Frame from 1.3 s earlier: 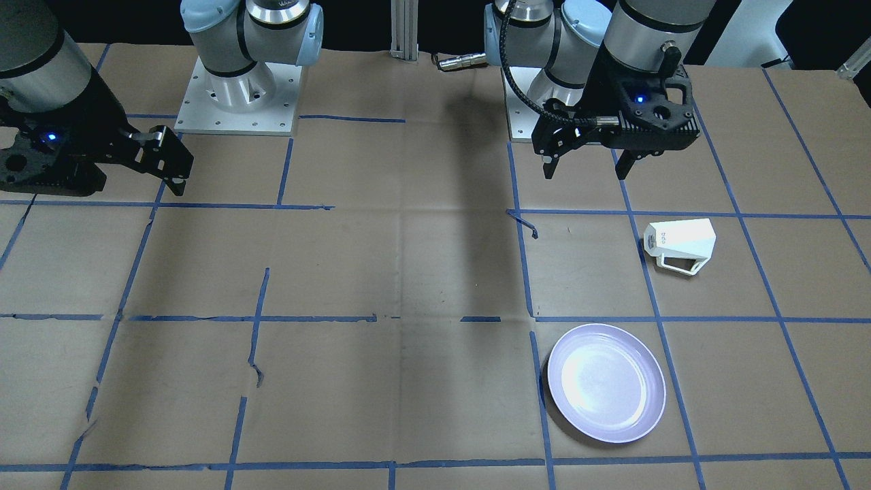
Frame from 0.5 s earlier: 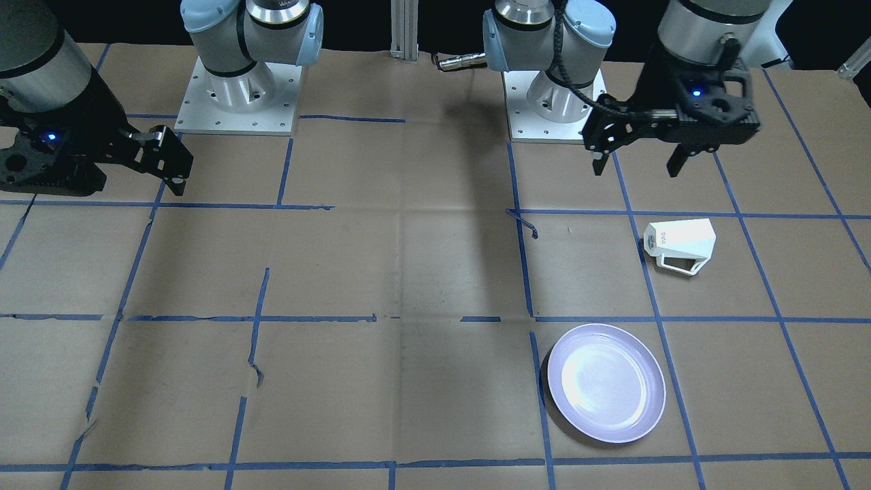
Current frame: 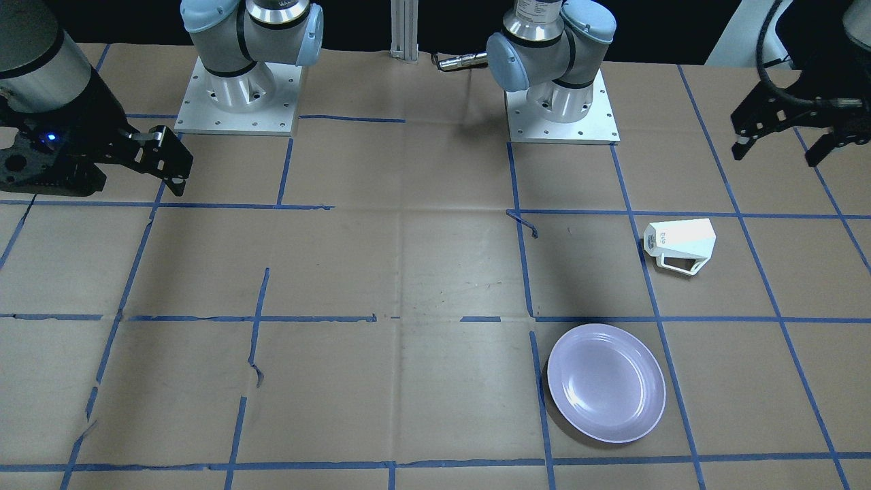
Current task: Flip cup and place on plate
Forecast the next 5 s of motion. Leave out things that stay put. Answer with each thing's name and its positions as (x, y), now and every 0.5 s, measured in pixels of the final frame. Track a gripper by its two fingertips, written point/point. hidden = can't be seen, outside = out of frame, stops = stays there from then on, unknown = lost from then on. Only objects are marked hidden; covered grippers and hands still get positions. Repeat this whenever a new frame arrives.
white faceted cup with handle: (680, 242) (680, 242) (680, 242) (680, 242) (680, 242) (680, 242) (683, 242) (693, 238) (702, 235) (723, 233) (704, 263)
robot's left gripper: (800, 165)/(733, 159) (867, 176)/(811, 161) (856, 210)/(816, 187) (801, 240)/(777, 213) (746, 252)/(736, 223) (704, 245)/(704, 215) (691, 234)/(694, 212) (696, 227)/(696, 223) (717, 220)/(717, 219) (732, 212)/(732, 211) (703, 238)/(702, 237)

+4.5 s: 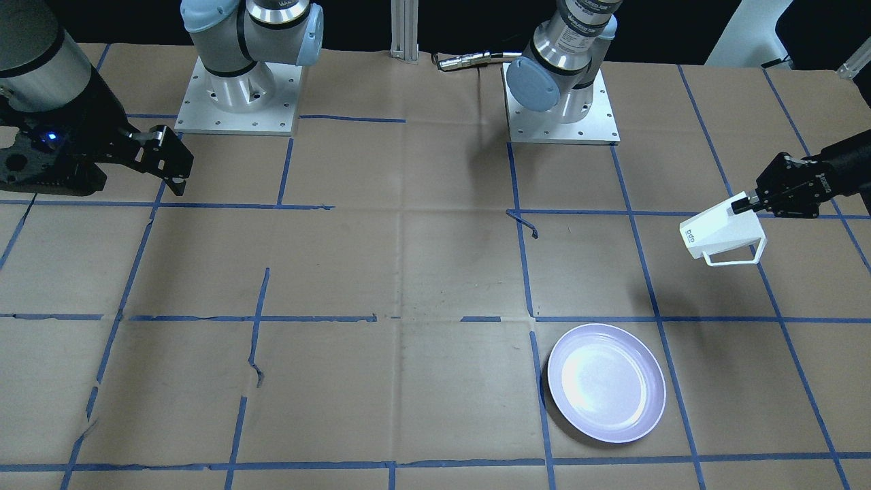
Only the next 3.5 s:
white faceted cup with handle: (723, 233) (704, 263) (670, 305) (636, 348) (619, 358) (608, 358) (600, 358) (600, 358)
robot's left gripper: (732, 212)/(732, 211) (703, 238)/(702, 237) (657, 296)/(655, 295) (619, 332)/(617, 331) (595, 346)/(592, 345) (605, 353)/(576, 341) (625, 334)/(569, 317) (621, 255)/(555, 247)

